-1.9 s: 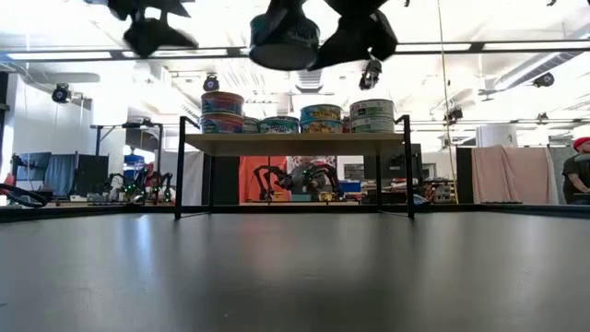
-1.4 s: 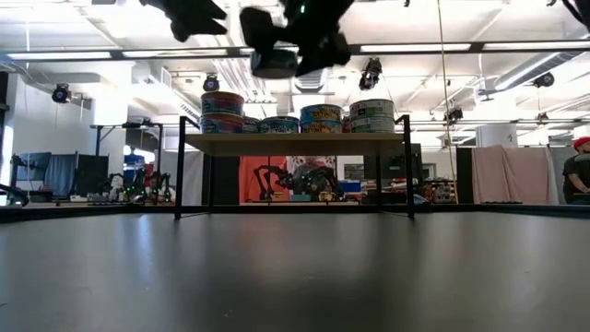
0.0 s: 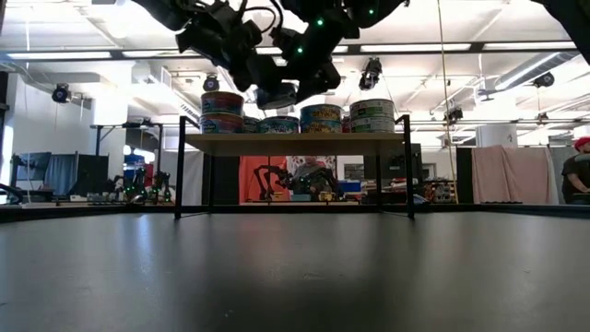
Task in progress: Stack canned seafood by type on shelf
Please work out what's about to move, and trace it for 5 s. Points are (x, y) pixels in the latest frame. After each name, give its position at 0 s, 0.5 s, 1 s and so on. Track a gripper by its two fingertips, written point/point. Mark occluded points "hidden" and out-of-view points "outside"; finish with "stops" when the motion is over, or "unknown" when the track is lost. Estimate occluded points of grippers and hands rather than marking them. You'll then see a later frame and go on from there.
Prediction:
teal seafood can: (276, 96) (279, 103) (280, 109) (274, 110) (268, 111) (266, 113) (272, 113) stops
left gripper: (243, 91)/(257, 85) (251, 97)/(262, 92) (254, 100)/(264, 95) (251, 102)/(264, 96) (261, 110)/(272, 103) (269, 106)/(275, 102) (281, 105)/(284, 102) (264, 41)/(266, 38) outside outside (265, 17)/(267, 12)
right gripper: (265, 96)/(295, 103) (267, 104)/(298, 108) (267, 111)/(299, 112) (259, 110)/(294, 111) (256, 108)/(289, 110) (261, 100)/(291, 103) (277, 75)/(304, 75) (277, 80)/(304, 79) (271, 55)/(286, 55) (267, 34)/(271, 36) outside

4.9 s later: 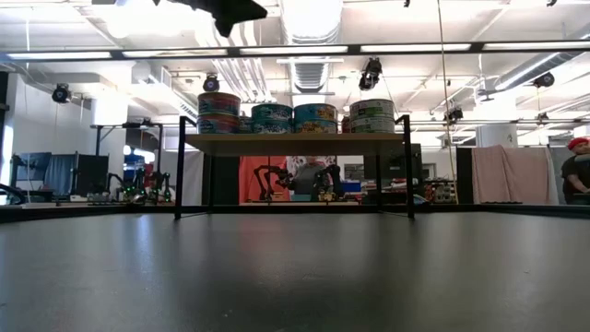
left gripper: (265, 17)/(267, 12) outside outside outside outside outside outside (147, 33)/(148, 27) (152, 58)/(152, 51) (152, 84)/(152, 78) (158, 111)/(159, 105)
right gripper: outside outside outside outside outside (408, 34)/(410, 39) (457, 30)/(459, 35) (473, 20)/(475, 26) (473, 37)/(475, 42) (479, 55)/(481, 60) (469, 41)/(471, 46)

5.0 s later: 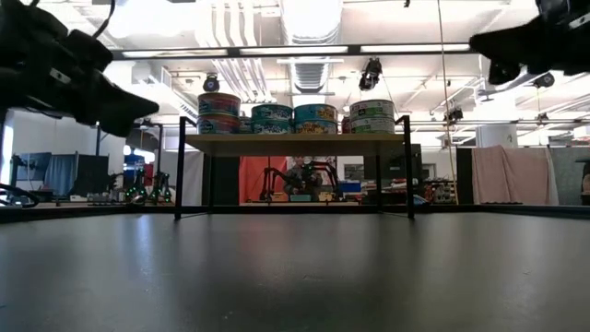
right gripper: (469, 41)/(471, 46) (474, 53)/(476, 59) (479, 65)/(481, 72) (477, 77)/(479, 83) stops

